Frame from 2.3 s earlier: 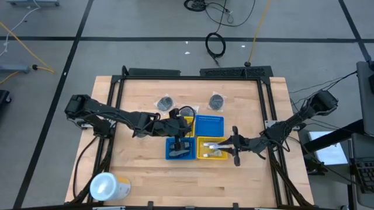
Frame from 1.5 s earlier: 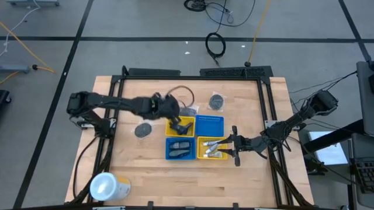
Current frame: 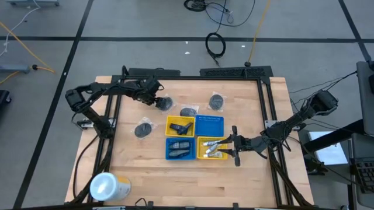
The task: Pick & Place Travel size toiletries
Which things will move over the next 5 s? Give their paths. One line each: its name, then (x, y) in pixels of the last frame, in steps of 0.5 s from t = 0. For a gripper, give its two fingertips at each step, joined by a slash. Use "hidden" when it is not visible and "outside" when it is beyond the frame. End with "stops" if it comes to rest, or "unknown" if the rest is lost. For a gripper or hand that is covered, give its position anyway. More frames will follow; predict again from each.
bagged grey round pad: (165, 104) (167, 103) (169, 101) (171, 97) (173, 96) (181, 111) (183, 124) (193, 135) (196, 140) stops
robot's left gripper: (154, 103)/(161, 105) (155, 104)/(160, 106) (160, 105)/(160, 105) (165, 99)/(165, 99) (169, 96)/(169, 96) (177, 117)/(177, 117) (177, 131)/(177, 131) (191, 142)/(191, 142) (190, 147)/(190, 147) (190, 145)/(190, 145) (191, 139)/(191, 140)
robot's right gripper: (217, 150)/(217, 144) (217, 150)/(217, 144) (217, 150)/(217, 144) (217, 150)/(217, 144) (217, 149)/(217, 143) (214, 139)/(214, 133) (211, 127)/(210, 122) (207, 126)/(205, 121) (202, 135)/(199, 130) (201, 141)/(197, 138) (199, 140)/(199, 140)

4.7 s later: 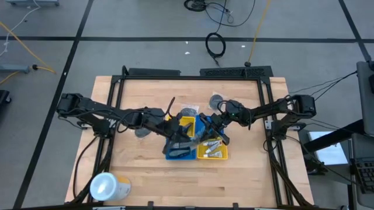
bagged grey round pad: (197, 139) (193, 140) (191, 129) (206, 118) (212, 120) (211, 121) (210, 122) (210, 125) stops
robot's left gripper: (191, 140)/(191, 140) (189, 137)/(188, 140) (182, 131)/(182, 134) (180, 128)/(180, 131) (180, 121)/(180, 124) stops
robot's right gripper: (199, 140)/(199, 140) (198, 138)/(198, 137) (197, 129)/(196, 128) (207, 119)/(207, 118) (214, 120)/(214, 119) (211, 122)/(211, 121) (209, 124)/(210, 122) (208, 124)/(210, 119) (215, 106)/(218, 102) (223, 99)/(227, 97) (225, 100)/(229, 99)

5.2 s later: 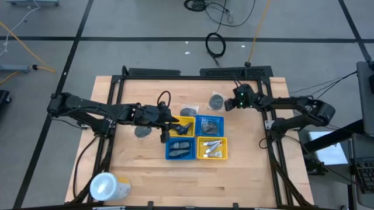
bagged grey round pad: (216, 102) (216, 102) (216, 102) (216, 102) (213, 105) (210, 109) (207, 113) (209, 117) (211, 121) (212, 125) (213, 125)
robot's left gripper: (180, 121)/(181, 124) (180, 121)/(181, 124) (180, 121)/(180, 124) (180, 121)/(180, 124) (180, 121)/(180, 124) (180, 121)/(180, 124) (180, 121)/(180, 124) (180, 121)/(180, 124) (180, 121)/(180, 124) (173, 117)/(174, 120) (148, 114)/(150, 116)
robot's right gripper: (224, 101)/(228, 100) (220, 102)/(223, 101) (219, 103)/(223, 102) (220, 103)/(222, 102) (220, 101)/(220, 101) (217, 97)/(217, 97) (215, 109)/(215, 109) (216, 119)/(216, 119) (216, 119)/(216, 119) (214, 120)/(215, 117) (213, 119)/(214, 115)

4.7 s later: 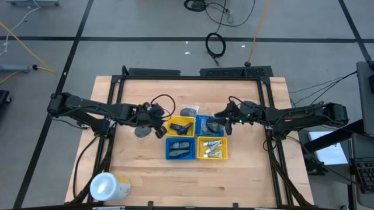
bagged grey round pad: (143, 130) (143, 130) (143, 130) (143, 130) (143, 130) (144, 131) (145, 131) (148, 121) (162, 115) (179, 116) (189, 119)
robot's left gripper: (164, 118)/(165, 120) (145, 115)/(147, 118) (141, 114)/(146, 118) (141, 115)/(147, 120) (143, 117)/(148, 121) (146, 120)/(146, 120) (147, 121)/(147, 121) (152, 113)/(152, 113) (161, 108)/(161, 108) (177, 110)/(177, 110) (188, 114)/(188, 114)

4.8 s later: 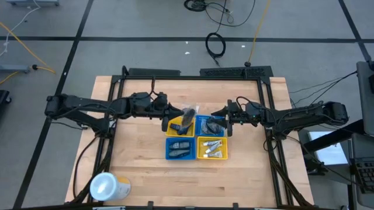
bagged grey round pad: (188, 118) (189, 122) (190, 126) (190, 128) (190, 129) (190, 129) (191, 129) (203, 124) (208, 122) stops
robot's left gripper: (184, 112)/(184, 112) (189, 116)/(189, 116) (189, 124)/(189, 124) (188, 127)/(188, 127) (188, 128)/(188, 128) (188, 125)/(188, 125) (188, 116)/(188, 117) (186, 112)/(187, 115) (185, 110)/(186, 113) (184, 107)/(186, 110) (183, 102)/(184, 105)
robot's right gripper: (211, 119)/(211, 114) (207, 122)/(206, 117) (202, 123)/(201, 116) (196, 127)/(194, 119) (196, 131)/(193, 123) (195, 129)/(194, 128) (195, 130)/(194, 129) (204, 123)/(204, 122) (210, 121)/(211, 121) stops

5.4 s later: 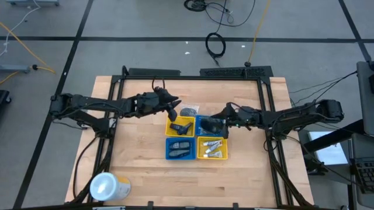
robot's left gripper: (179, 98)/(181, 100) (179, 99)/(180, 101) (179, 102)/(181, 103) (180, 109)/(182, 109) (181, 110)/(183, 111) (182, 112)/(183, 113) (183, 111)/(183, 111) (184, 100)/(184, 100) (174, 101)/(175, 101) (171, 104)/(175, 105) (173, 104)/(177, 104)

